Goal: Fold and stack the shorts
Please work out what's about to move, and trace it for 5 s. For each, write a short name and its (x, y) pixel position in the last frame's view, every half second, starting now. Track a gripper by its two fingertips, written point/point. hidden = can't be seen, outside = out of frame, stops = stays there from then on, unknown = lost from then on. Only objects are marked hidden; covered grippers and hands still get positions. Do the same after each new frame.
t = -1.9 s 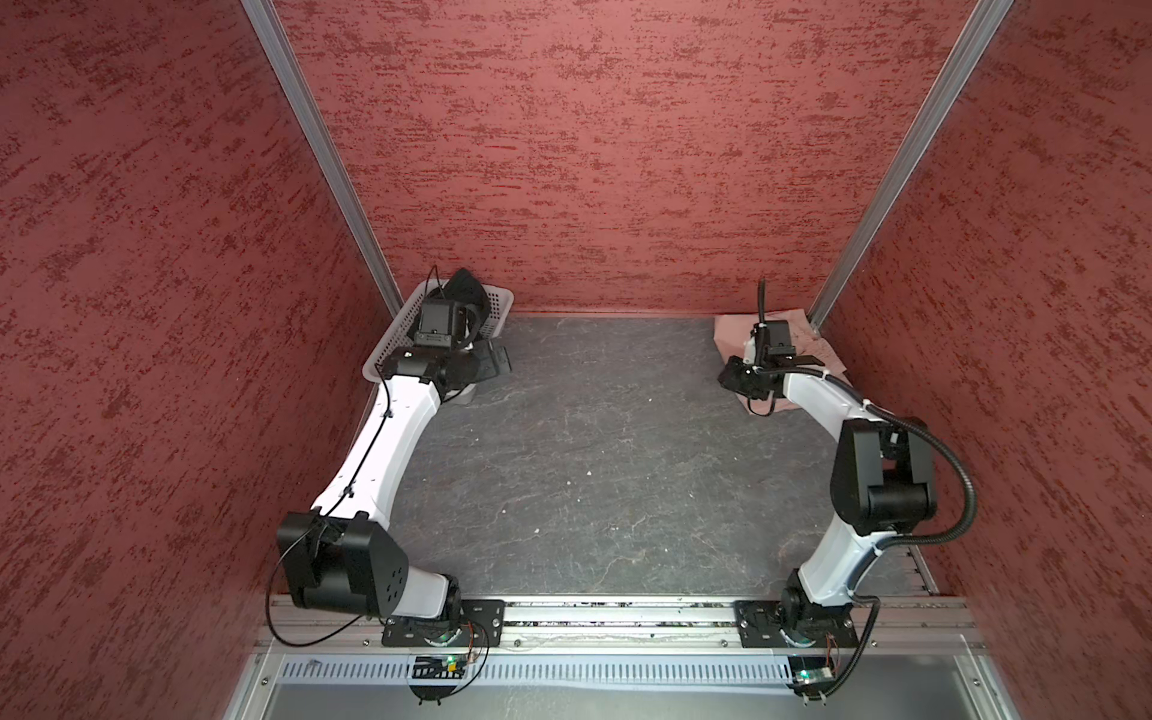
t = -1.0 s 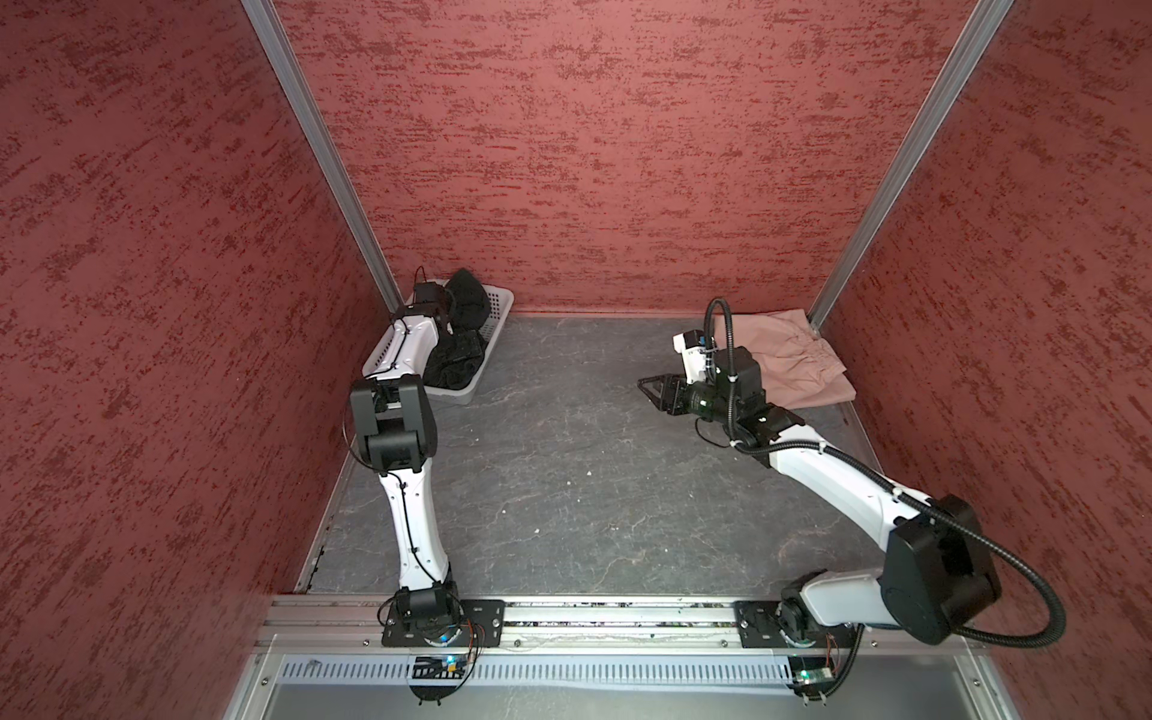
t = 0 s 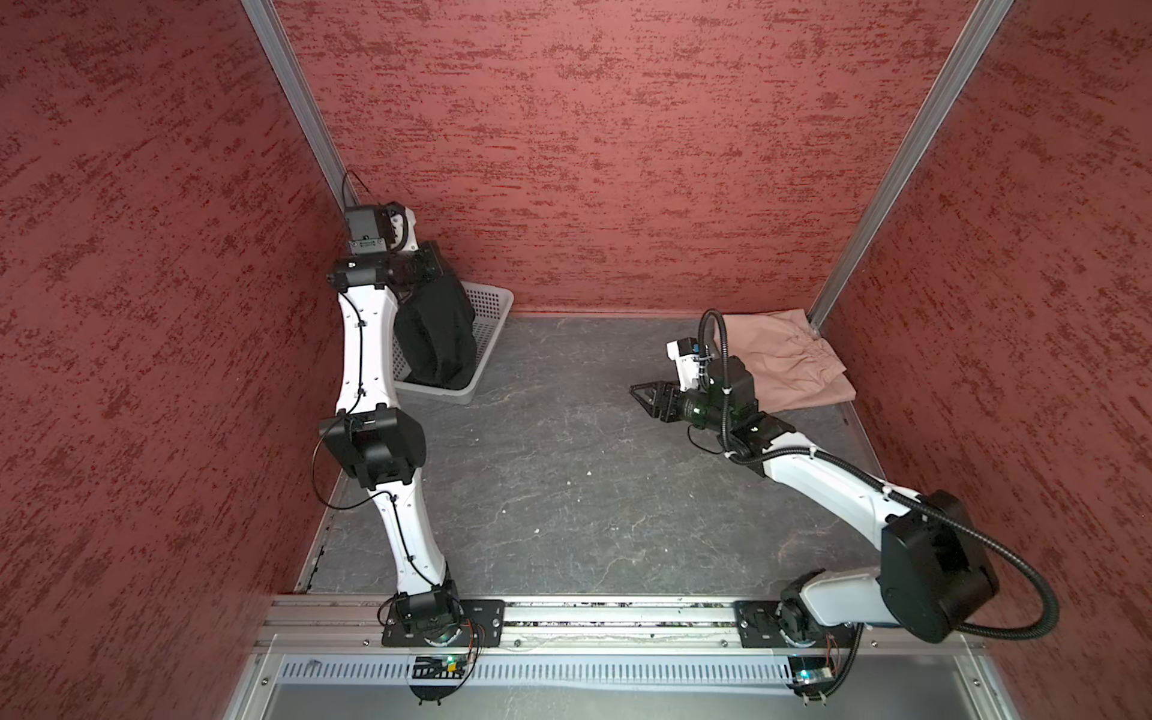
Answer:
black shorts: (434, 322) (509, 299) (608, 414) (625, 447) (626, 452) (626, 452) (626, 452) (626, 452) (626, 452) (574, 450) (556, 459)
white plastic basket: (445, 338) (459, 344) (466, 345) (468, 346) (468, 346) (468, 346) (468, 345) (466, 344) (439, 338) stops
robot's left gripper: (443, 261)/(444, 261) (514, 189)/(514, 189) (594, 305)/(595, 305) (520, 359)/(561, 355) (523, 400)/(565, 400) (501, 403)/(544, 398) (507, 414)/(549, 408) (529, 369)/(566, 365) (504, 366)/(540, 360) (468, 343)/(509, 332) (465, 425)/(504, 407)
robot's right gripper: (630, 389)/(644, 388) (630, 384)/(644, 384) (654, 380)/(672, 379) (662, 411)/(689, 410) (664, 425)/(690, 428) (621, 423)/(621, 423) (649, 392)/(672, 392) (654, 425)/(678, 427) (655, 420)/(656, 420) (550, 427)/(555, 423) (550, 410)/(572, 396)

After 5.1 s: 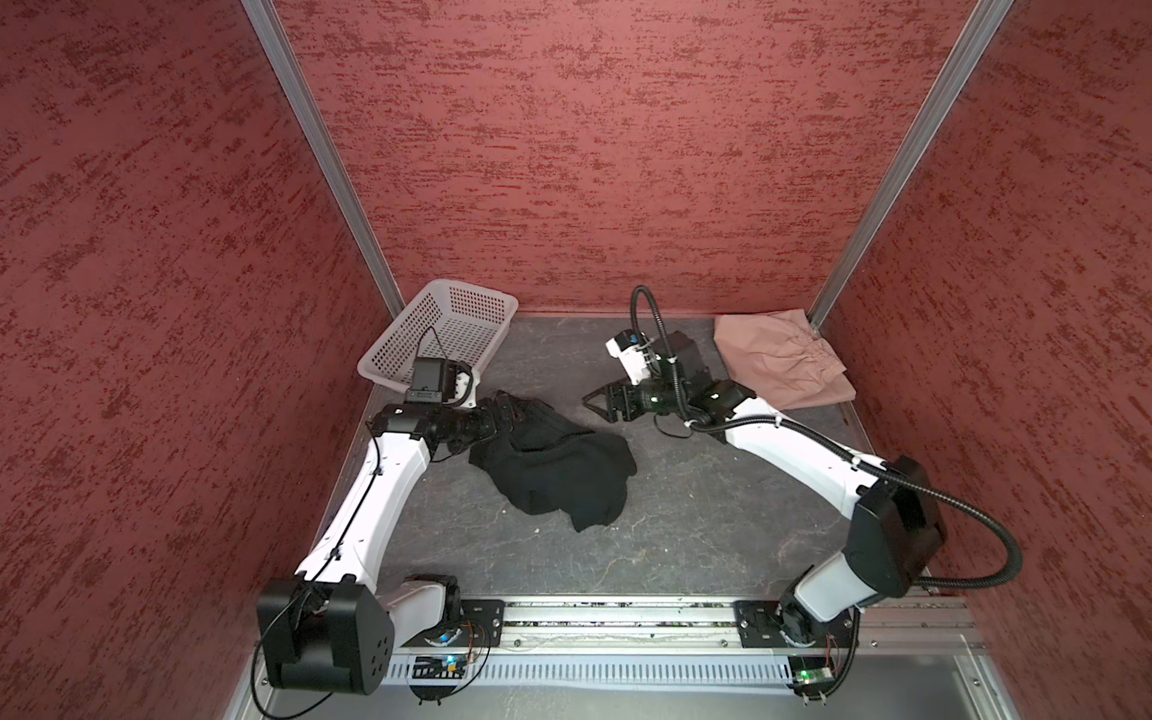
black shorts: (553, 461) (551, 457) (554, 409) (574, 332) (611, 388) (644, 450) (644, 450) (662, 483) (666, 491) (654, 445) (650, 444)
robot's left gripper: (484, 433)/(523, 417) (502, 442)/(534, 433) (532, 364)/(534, 364) (538, 268)/(543, 268) (504, 398)/(549, 402) (529, 378)/(570, 378) (554, 385)/(591, 387) (541, 468)/(582, 467) (526, 412)/(567, 408) (521, 415)/(560, 412) (544, 384)/(573, 382)
robot's right gripper: (582, 404)/(606, 393) (612, 472)/(630, 469) (605, 380)/(606, 380) (677, 277)/(677, 277) (707, 392)/(723, 393) (689, 367)/(721, 371) (658, 377)/(683, 380) (672, 410)/(682, 411) (659, 404)/(663, 404) (650, 335)/(651, 335) (650, 370)/(650, 370)

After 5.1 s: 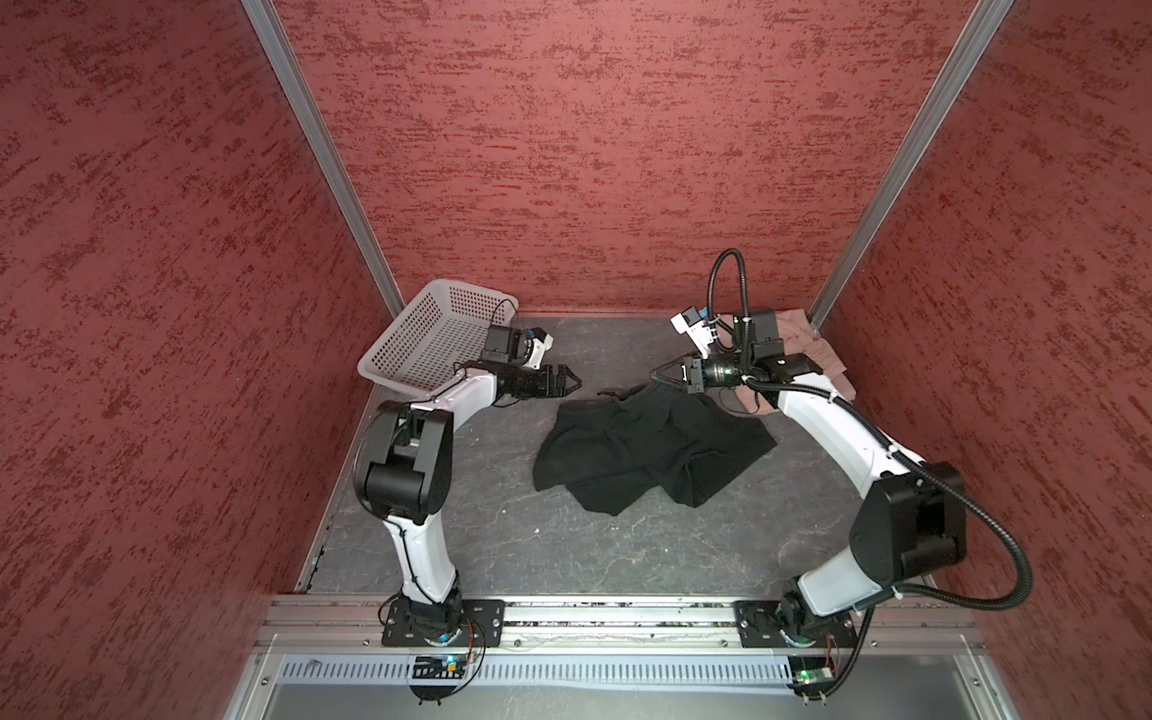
black shorts: (650, 446) (651, 448) (652, 448) (652, 448) (652, 448) (652, 448) (646, 428) (637, 403) (632, 420) (621, 421) (617, 425)
robot's left gripper: (552, 387)/(581, 384) (584, 404)/(599, 405) (543, 372)/(579, 375) (544, 414)/(575, 414) (560, 414)/(581, 415) (571, 417)/(572, 417) (559, 351)/(562, 351) (517, 317)/(520, 319) (501, 341)/(504, 342) (483, 346)/(487, 348) (509, 332)/(512, 333)
robot's right gripper: (652, 374)/(652, 374) (657, 373)/(657, 373) (667, 373)/(668, 373) (665, 376)/(666, 375) (665, 376)/(666, 376) (666, 375)/(666, 375) (684, 347)/(685, 347) (749, 311)/(750, 310) (757, 317)/(758, 316) (751, 332)/(752, 331) (730, 320)/(730, 319)

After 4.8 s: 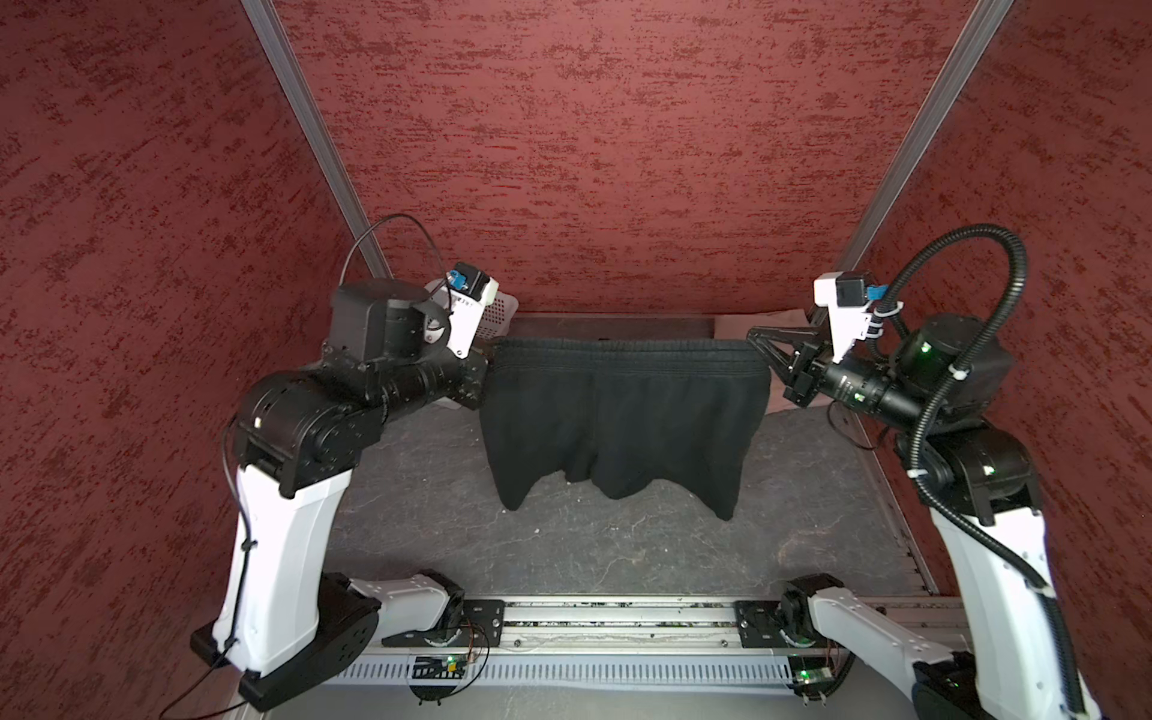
black shorts: (623, 416) (612, 436) (610, 443) (611, 442) (615, 437) (619, 432) (614, 412) stops
robot's left gripper: (493, 344)/(496, 346) (513, 341)/(515, 342) (519, 344)/(543, 349) (530, 350)/(566, 357) (539, 391)/(570, 392) (544, 444)/(577, 443) (600, 476)/(634, 478) (553, 393)/(590, 389) (529, 409)/(564, 406) (525, 428)/(560, 424) (523, 431)/(558, 426)
robot's right gripper: (751, 331)/(752, 330) (693, 320)/(694, 320) (668, 333)/(669, 333) (665, 312)/(682, 314) (669, 398)/(689, 402) (657, 364)/(677, 368) (615, 332)/(633, 335) (663, 357)/(687, 361) (686, 463)/(709, 472) (629, 495)/(648, 497) (606, 477)/(626, 480)

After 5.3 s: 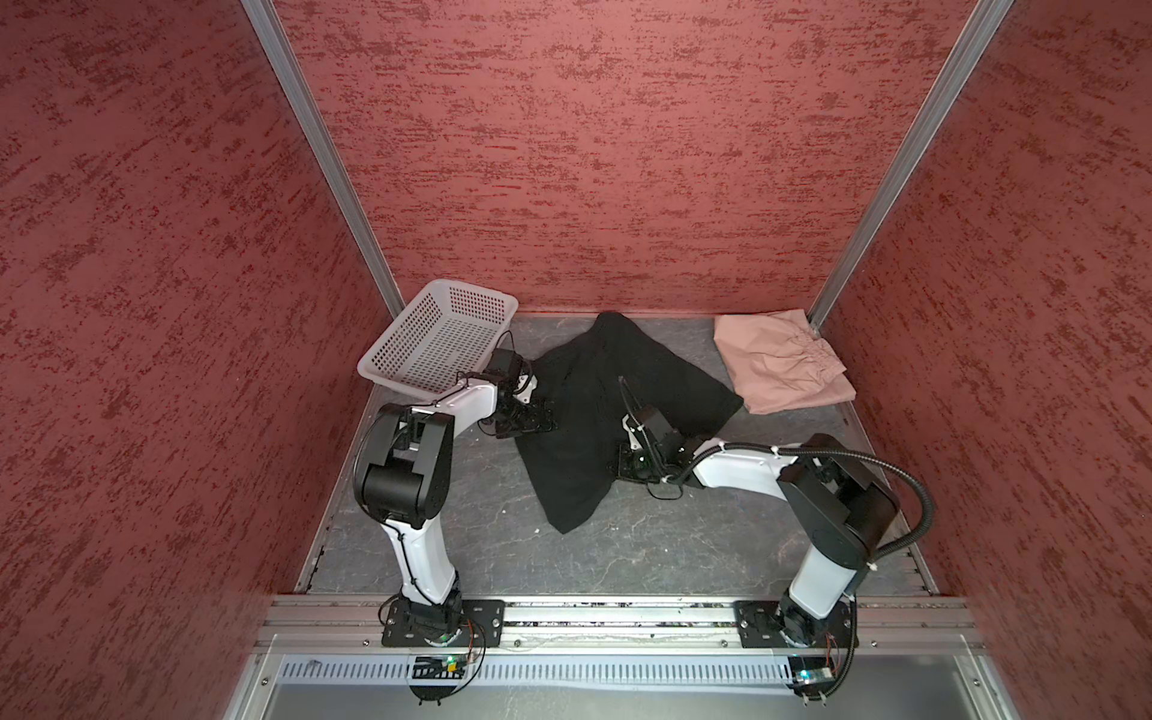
black shorts: (616, 412) (617, 425) (617, 430) (617, 430) (617, 430) (617, 431) (618, 438) (619, 445) stops
robot's right gripper: (608, 468)/(613, 470) (628, 478)/(632, 479) (615, 480)/(638, 485) (652, 509)/(672, 517) (638, 490)/(653, 498) (643, 485)/(644, 485) (669, 497)/(671, 498) (635, 488)/(660, 491) (686, 522)/(704, 528) (658, 493)/(677, 500) (659, 490)/(663, 490)

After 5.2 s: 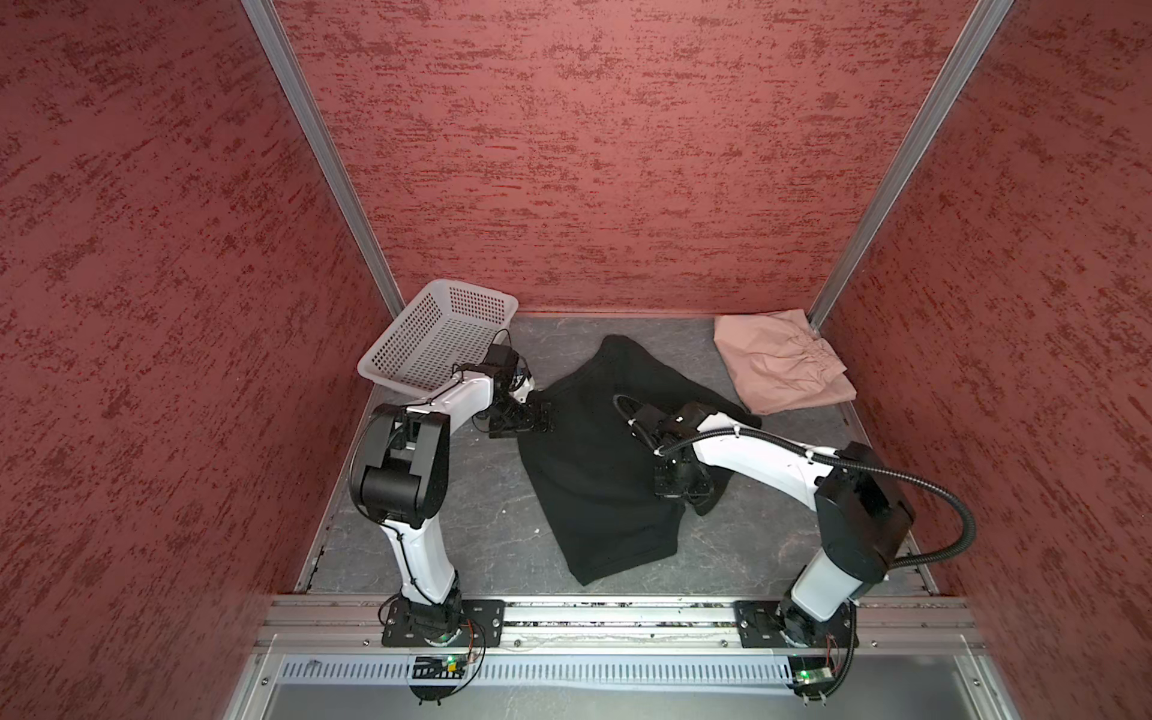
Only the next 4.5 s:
robot's left gripper: (518, 435)/(554, 431) (525, 426)/(561, 423) (544, 385)/(580, 389) (514, 373)/(550, 371) (535, 384)/(554, 381) (528, 411)/(528, 411) (502, 461)/(520, 455) (506, 427)/(536, 421) (502, 439)/(530, 434) (503, 448)/(530, 442)
robot's right gripper: (680, 501)/(684, 501) (630, 481)/(656, 482) (682, 434)/(703, 442) (685, 432)/(705, 442) (681, 416)/(701, 427) (657, 373)/(674, 382) (616, 361)/(634, 366) (711, 419)/(730, 430) (697, 439)/(713, 451) (673, 434)/(685, 442)

